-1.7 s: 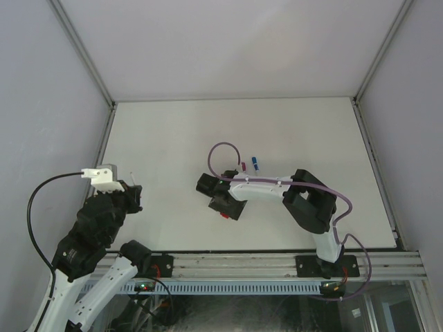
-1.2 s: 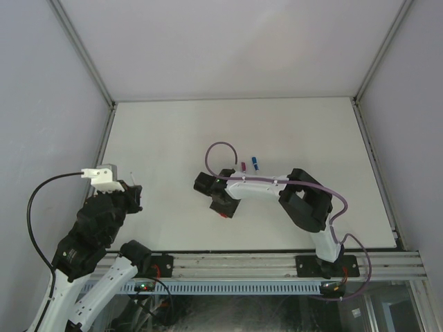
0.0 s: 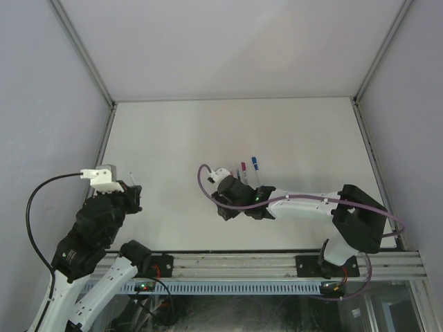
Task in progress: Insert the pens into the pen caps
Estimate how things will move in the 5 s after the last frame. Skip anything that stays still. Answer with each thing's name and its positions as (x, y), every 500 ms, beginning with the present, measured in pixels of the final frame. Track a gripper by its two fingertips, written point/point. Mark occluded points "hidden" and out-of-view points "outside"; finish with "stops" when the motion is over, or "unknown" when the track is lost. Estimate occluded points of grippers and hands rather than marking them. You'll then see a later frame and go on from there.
robot's right gripper: (220, 212)/(225, 208) (228, 217)/(231, 212) (226, 216)/(228, 210) (223, 218)/(228, 206) (214, 214)/(226, 198) (212, 202)/(235, 195) (221, 205)/(243, 211) (225, 206)/(238, 211) (224, 207)/(235, 211) (227, 210)/(236, 213) (227, 210)/(233, 212)

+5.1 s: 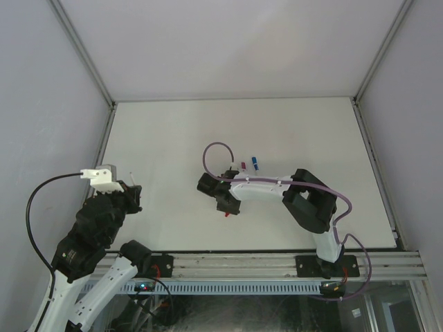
red pen cap: (227, 213) (227, 214) hidden hidden (248, 180) (246, 180) (246, 173) (244, 169) (233, 169) (223, 168) (212, 170)
thin white pen: (134, 185) (136, 185) (136, 185) (142, 185) (163, 188) (185, 188) (187, 185) (189, 184) (196, 186) (203, 188) (209, 188)
robot's left gripper: (138, 187)/(138, 187) (139, 187)/(139, 187) (140, 187)/(140, 187) (144, 186)/(144, 186) (159, 187)/(159, 187) (190, 191)/(190, 191) (188, 186)/(188, 186) (192, 185)/(192, 185) (203, 188)/(203, 188) (208, 190)/(208, 190) (213, 193)/(213, 193)
robot's right gripper: (228, 210)/(233, 212) (229, 212)/(229, 212) (219, 213)/(219, 213) (217, 201)/(217, 201) (243, 185)/(243, 185) (249, 178)/(249, 178) (246, 171)/(246, 171) (243, 166)/(243, 166) (220, 168)/(220, 168) (217, 164)/(217, 164) (212, 168)/(212, 168)

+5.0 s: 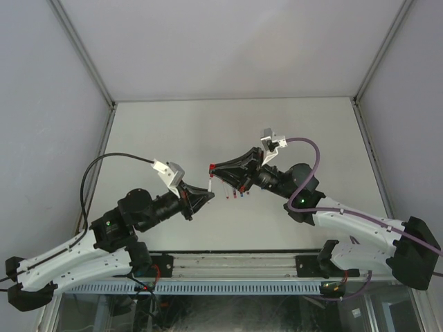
red pen cap: (211, 170) (209, 172) (208, 172) (209, 172) (210, 172) (209, 174) (208, 176) (207, 178) (205, 181) (204, 186) (204, 189)
thin white pen: (210, 188) (209, 188) (209, 188) (209, 188) (209, 188) (209, 189) (208, 190) (207, 191) (205, 195) (202, 199) (202, 202)
robot's left gripper: (213, 193)/(213, 193) (212, 194)/(212, 194) (212, 194)/(212, 194) (212, 194)/(212, 194) (212, 194)/(212, 194) (212, 194)/(212, 194) (212, 193)/(212, 193) (211, 193)/(211, 193) (208, 197)/(208, 197) (205, 202)/(205, 202) (204, 205)/(204, 205)
robot's right gripper: (211, 169)/(211, 169) (208, 170)/(208, 170) (208, 170)/(208, 170) (208, 170)/(208, 170) (209, 171)/(209, 171) (208, 173)/(208, 173) (208, 173)/(208, 173) (207, 175)/(207, 175) (205, 181)/(205, 181) (201, 188)/(201, 188) (202, 191)/(202, 191)

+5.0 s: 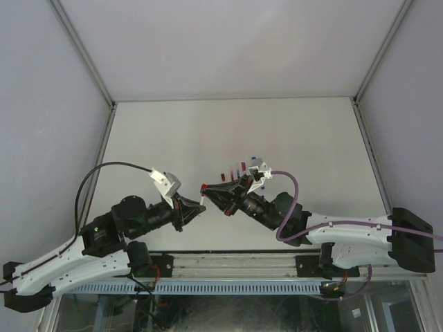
red pen cap: (204, 190) (198, 174) (196, 170) (196, 170) (197, 170) (198, 170) (199, 171) hidden hidden hidden hidden
thin white pen: (201, 202) (200, 186) (198, 183) (199, 182) (200, 182) (200, 183) (201, 184) (201, 185) (201, 185) (197, 187) (196, 191)
robot's left gripper: (204, 205)/(204, 205) (204, 191)/(204, 191) (202, 187)/(202, 187) (202, 186)/(202, 186) (203, 187)/(203, 187) (204, 187)/(204, 187) (205, 188)/(205, 188) (205, 188)/(205, 188) (204, 189)/(204, 189) (200, 191)/(200, 191) (199, 194)/(199, 194)
robot's right gripper: (203, 191)/(203, 191) (204, 203)/(208, 196) (217, 196)/(230, 181) (240, 185)/(259, 174) (241, 169)/(261, 158) (216, 160)/(227, 146) (194, 169)/(203, 158) (190, 172)/(195, 165) (191, 173)/(192, 172) (187, 176)/(187, 176) (188, 180)/(189, 180)

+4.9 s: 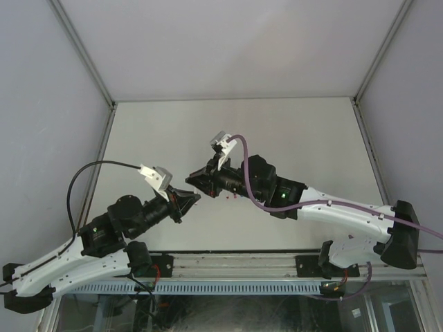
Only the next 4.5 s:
red pen cap: hidden (199, 177) (197, 175) (196, 177) (201, 173) hidden hidden (219, 178) stops
thin white pen: (195, 191) (198, 190) (199, 188) (198, 189) (202, 185) (210, 186) (216, 187) (219, 187) stops
robot's left gripper: (199, 194)/(199, 194) (200, 195)/(200, 195) (203, 190)/(203, 190) (201, 193)/(201, 193) (204, 189)/(204, 189) (210, 188)/(210, 188) (217, 193)/(218, 193) (219, 192)/(222, 191) (201, 181)/(215, 176) (158, 175)/(180, 170)
robot's right gripper: (187, 180)/(188, 179) (190, 180)/(191, 180) (201, 181)/(211, 168) (221, 182)/(240, 164) (241, 171)/(263, 166) (249, 176)/(272, 174) (251, 181)/(273, 179) (250, 183)/(272, 181) (253, 182)/(274, 179) (261, 179)/(284, 176)

